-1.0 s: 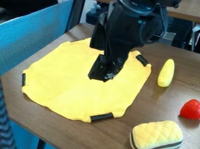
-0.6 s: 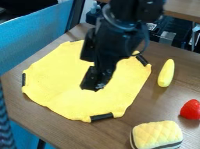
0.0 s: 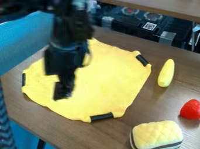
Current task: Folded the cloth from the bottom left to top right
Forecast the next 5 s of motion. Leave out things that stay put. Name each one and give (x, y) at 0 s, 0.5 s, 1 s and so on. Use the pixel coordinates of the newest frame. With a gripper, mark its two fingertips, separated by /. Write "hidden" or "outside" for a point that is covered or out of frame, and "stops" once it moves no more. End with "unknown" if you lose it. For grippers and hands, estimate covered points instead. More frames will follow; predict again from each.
yellow cloth with black taped corners: (87, 80) (87, 80) (87, 80) (87, 80) (87, 80) (87, 80) (87, 80) (85, 80) (79, 84) (72, 88) (84, 86)
black robot gripper: (56, 99)/(47, 74) (29, 84)/(10, 70) (16, 72)/(0, 66) (15, 73)/(0, 71) (19, 77)/(0, 77) (23, 83)/(1, 85) (30, 82)/(8, 84) (30, 85)/(15, 86) (20, 91)/(15, 91) (23, 84)/(18, 84) (65, 67)/(60, 67)

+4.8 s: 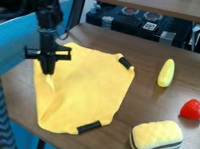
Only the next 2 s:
yellow cloth with black taped corners: (80, 88) (90, 82) (99, 70) (102, 77) (103, 79)
black robot gripper: (51, 74)/(46, 74) (84, 56)/(79, 56) (113, 39)/(108, 40) (120, 42)/(106, 42) (124, 32)/(102, 29)

